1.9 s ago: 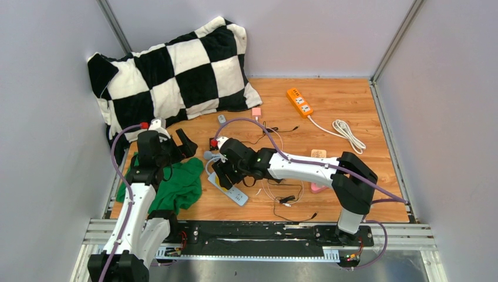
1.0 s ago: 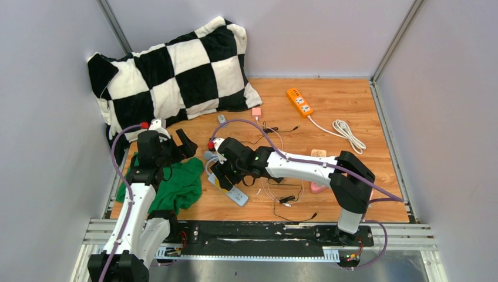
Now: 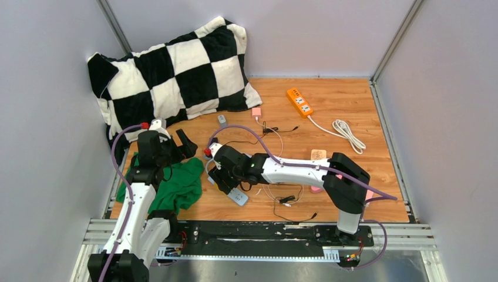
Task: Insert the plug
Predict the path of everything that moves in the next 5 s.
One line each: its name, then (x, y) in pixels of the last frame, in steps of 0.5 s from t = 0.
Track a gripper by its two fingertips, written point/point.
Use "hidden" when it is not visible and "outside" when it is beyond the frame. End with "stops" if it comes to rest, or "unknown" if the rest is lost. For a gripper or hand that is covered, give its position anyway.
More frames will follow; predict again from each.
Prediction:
black power adapter: hidden hidden (276, 176) (276, 176) (276, 176) (278, 174) (272, 162) (258, 156) (247, 161) (243, 161) (241, 160)
robot's left gripper: (177, 152)/(196, 145) (176, 151)/(195, 145) (180, 149)/(198, 145) (183, 149)/(200, 145) (183, 148)/(200, 145) (183, 148)/(200, 144) (191, 145)/(207, 145) (212, 139)/(225, 156) (233, 149)/(240, 176) (240, 147)/(245, 172) (244, 153)/(247, 166)
robot's right gripper: (222, 189)/(231, 178) (222, 188)/(233, 176) (243, 165)/(255, 156) (266, 167)/(282, 161) (269, 169)/(286, 170) (274, 174)/(285, 177) (270, 163)/(281, 163) (259, 157)/(268, 153) (249, 164)/(252, 159) (246, 166)/(246, 162) (244, 165)/(244, 161)

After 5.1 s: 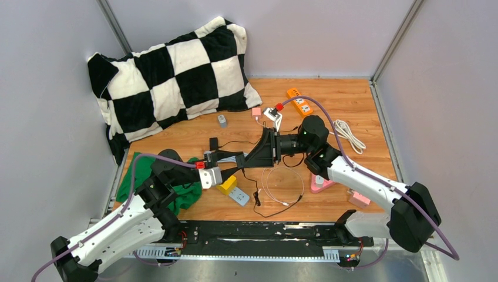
black power adapter: (240, 160) (237, 155) (236, 153) (240, 150) (248, 145) hidden (253, 177) (246, 189) (242, 195) stops
robot's left gripper: (244, 154)/(246, 165) (238, 148)/(241, 158) (238, 148)/(243, 157) (235, 149)/(240, 158) (214, 135)/(233, 154) (188, 133)/(210, 136) (192, 144)/(211, 143) (189, 144)/(209, 144) stops
robot's right gripper: (244, 164)/(243, 161) (247, 158)/(252, 153) (234, 158)/(244, 151) (234, 153)/(237, 151) (271, 130)/(276, 127) (262, 151)/(266, 147) (257, 185)/(260, 181) (244, 190)/(248, 186) (241, 196)/(244, 193) stops

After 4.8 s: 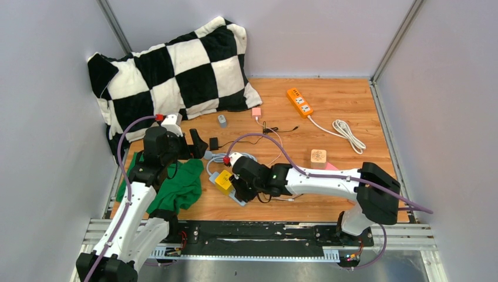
robot's left gripper: (186, 144)/(207, 144) (186, 144)/(206, 144) (184, 145)/(205, 144) (184, 144)/(204, 142) (196, 139)/(210, 134) (205, 137)/(218, 133) (209, 142)/(218, 140) (209, 135)/(216, 134) (211, 130)/(217, 129) (212, 138)/(218, 137) (213, 143)/(219, 141)
robot's right gripper: (239, 196)/(242, 192) (237, 197)/(241, 194) (238, 200)/(247, 189) (236, 164)/(248, 155) (240, 160)/(256, 150) (243, 162)/(260, 151) (243, 162)/(260, 151) (245, 161)/(258, 147) (236, 168)/(237, 149) (222, 167)/(217, 159) (213, 159)/(208, 153)

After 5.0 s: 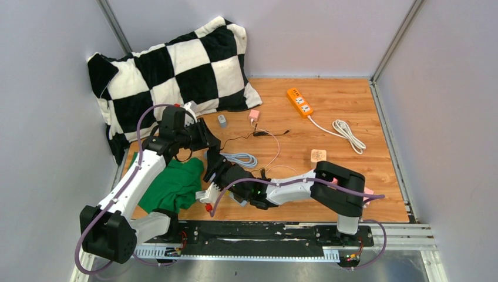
black power adapter: (215, 146) (215, 146) (219, 145) hidden (228, 164) (227, 167) (227, 169) (227, 172) (226, 174) stops
robot's left gripper: (213, 143)/(219, 141) (213, 145)/(219, 143) (209, 145)/(221, 141) (195, 135)/(214, 131) (171, 134)/(194, 128) (167, 145)/(190, 142) stops
robot's right gripper: (212, 158)/(207, 152) (211, 153)/(208, 151) (213, 152)/(211, 150) (223, 154)/(224, 149) (225, 158)/(228, 153) (223, 164)/(227, 160) (222, 165)/(226, 162) (221, 168)/(225, 165) (220, 168)/(224, 165) (219, 170)/(223, 167) (216, 174)/(220, 170)

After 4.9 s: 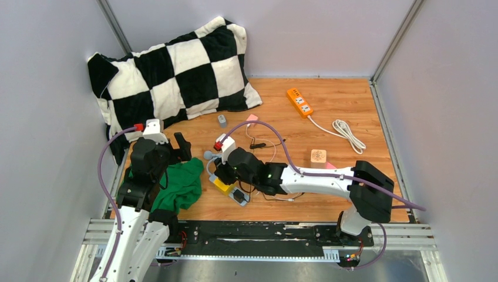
robot's left gripper: (165, 145)/(189, 142) (165, 146)/(188, 142) (165, 148)/(189, 144) (168, 149)/(191, 145) (178, 143)/(200, 141) (191, 137)/(212, 138) (190, 136)/(211, 138) stops
robot's right gripper: (216, 173)/(220, 169) (216, 175)/(220, 172) (223, 174)/(227, 170) (224, 174)/(230, 168) (237, 145)/(253, 135) (274, 117)/(293, 115) (250, 123)/(262, 118) (243, 135)/(252, 130) (243, 134)/(251, 129) (246, 134)/(248, 133) (250, 123)/(250, 123)

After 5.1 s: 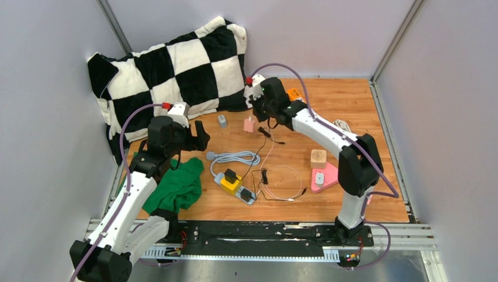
pink charger with cable: (249, 125) (260, 114) (259, 112) (251, 126) (247, 127) (246, 128) (244, 135) (241, 141) (245, 130) hidden hidden
robot's left gripper: (189, 134)/(209, 136) (210, 125)/(226, 131) (228, 120)/(240, 137) (239, 116)/(248, 138) (247, 122)/(250, 135) (247, 132)/(249, 138) (247, 138)/(248, 144) (245, 144)/(247, 149) (237, 132)/(244, 153) (224, 127)/(238, 149) (218, 129)/(234, 147)
robot's right gripper: (254, 113)/(254, 113) (265, 101)/(265, 101) (263, 109)/(263, 109) (256, 117)/(256, 117) (253, 119)/(253, 119) (256, 126)/(263, 116) (244, 140)/(248, 126) (243, 145)/(243, 139) (246, 134)/(247, 130) (278, 66)/(283, 62) outside

